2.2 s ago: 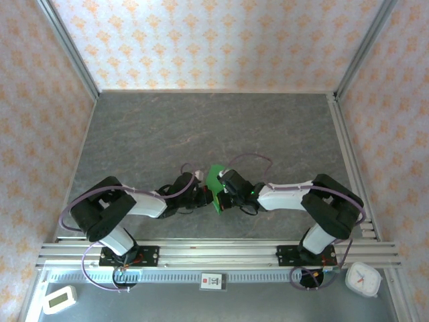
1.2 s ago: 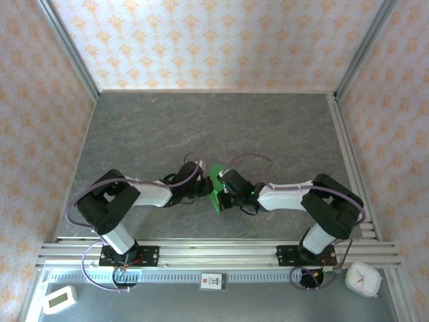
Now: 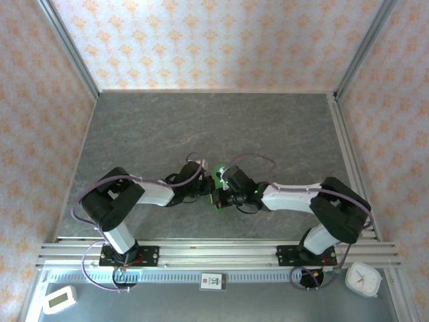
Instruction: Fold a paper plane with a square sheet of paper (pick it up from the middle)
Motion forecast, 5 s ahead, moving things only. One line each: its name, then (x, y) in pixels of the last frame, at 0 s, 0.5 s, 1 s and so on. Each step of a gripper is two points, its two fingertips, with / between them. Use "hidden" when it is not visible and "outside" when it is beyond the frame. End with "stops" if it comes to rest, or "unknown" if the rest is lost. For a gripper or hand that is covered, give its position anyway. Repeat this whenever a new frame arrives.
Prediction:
green folded paper: (223, 184) (223, 184) (224, 184) (222, 184) (216, 184) (212, 186) (208, 188) (212, 187) (210, 187) (207, 187) (205, 188)
robot's left gripper: (214, 184)/(214, 184) (214, 184)/(214, 184) (214, 184)/(215, 184) (214, 184)/(215, 184) (204, 188)/(204, 188) (202, 175)/(205, 173) (190, 179)/(193, 178) (200, 176)/(203, 176) (208, 171)/(211, 171) (204, 183)/(206, 182) (200, 175)/(204, 173)
robot's right gripper: (213, 198)/(213, 198) (212, 202)/(212, 202) (214, 204)/(214, 204) (221, 212)/(221, 212) (232, 206)/(232, 206) (215, 203)/(215, 203) (206, 207)/(206, 207) (217, 201)/(217, 201) (219, 199)/(219, 199) (218, 197)/(218, 197) (219, 195)/(219, 195)

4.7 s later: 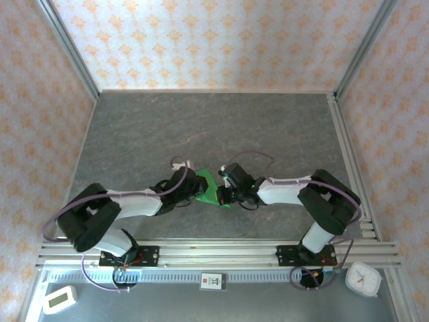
robot's left gripper: (202, 183)/(206, 182) (205, 182)/(205, 182) (210, 192)/(210, 191) (212, 192)/(212, 192) (210, 190)/(210, 190) (210, 189)/(210, 189) stops
robot's right gripper: (219, 195)/(219, 195) (218, 195)/(218, 195) (218, 195)/(218, 195) (217, 195)/(217, 195) (217, 191)/(217, 191) (209, 196)/(209, 196) (213, 197)/(213, 197) (222, 200)/(222, 200) (230, 196)/(230, 196) (215, 195)/(215, 195) (214, 194)/(214, 194)

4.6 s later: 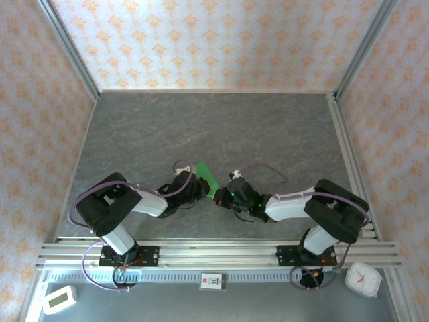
robot's left gripper: (209, 186)/(209, 186) (209, 186)/(209, 186) (209, 186)/(209, 186) (209, 186)/(209, 186) (209, 187)/(209, 186) (209, 187)/(209, 186) (209, 186)/(209, 186) (210, 191)/(210, 191) (213, 192)/(214, 192) (215, 195)/(215, 195) (210, 193)/(210, 192)
robot's right gripper: (215, 195)/(215, 195) (214, 194)/(214, 194) (217, 194)/(217, 194) (224, 196)/(224, 196) (246, 197)/(246, 197) (224, 192)/(224, 192) (221, 195)/(221, 195) stops

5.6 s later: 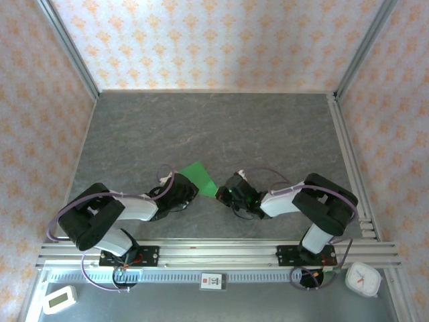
robot's left gripper: (195, 189)/(196, 189) (184, 187)/(184, 186) (179, 186)/(180, 186) (188, 196)/(192, 193) (194, 197)/(199, 192) (200, 193)/(203, 191) (198, 195)/(202, 191) (195, 195)/(200, 191) (195, 194)/(200, 189) (196, 191)/(197, 190) (197, 189)/(197, 189)

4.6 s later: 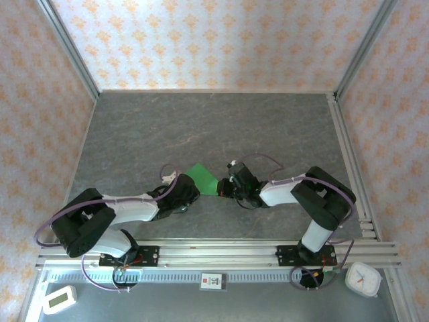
robot's left gripper: (196, 191)/(197, 190) (198, 188)/(198, 188) (201, 184)/(202, 184) (202, 184)/(202, 183) (202, 184)/(203, 184) (202, 184)/(203, 184) (202, 184)/(203, 184) (203, 179)/(204, 178) (201, 182)/(203, 179) (199, 187)/(202, 183) (200, 187)/(205, 182)
robot's right gripper: (218, 188)/(218, 188) (219, 189)/(220, 189) (216, 182)/(223, 181) (213, 193)/(224, 188) (217, 193)/(225, 189) (222, 193)/(226, 191) (226, 191)/(226, 191) (223, 191)/(223, 191) (223, 186)/(223, 186) stops

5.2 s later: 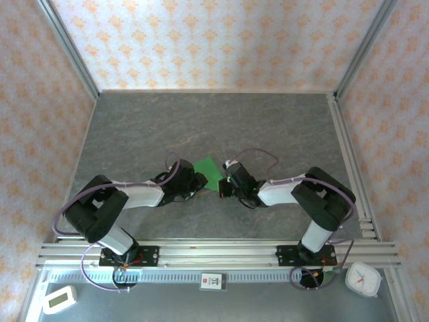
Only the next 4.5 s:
green folded paper: (208, 176) (208, 176) (208, 176) (209, 177) (210, 178) (210, 178) (209, 177) (212, 178) (218, 180) (224, 182)
robot's left gripper: (201, 186)/(206, 181) (203, 182)/(207, 178) (206, 180)/(206, 179) (205, 183)/(205, 182) (207, 182)/(207, 182) (207, 182)/(207, 181) (206, 182)/(206, 182) (205, 182)/(206, 180) (197, 177)/(197, 177) (209, 175)/(209, 175)
robot's right gripper: (221, 184)/(221, 184) (221, 185)/(221, 185) (220, 185)/(220, 185) (218, 181)/(224, 180) (211, 197)/(221, 193) (216, 193)/(221, 191) (220, 194)/(222, 193) (222, 194)/(222, 194) (227, 195)/(227, 195) (230, 196)/(230, 196)

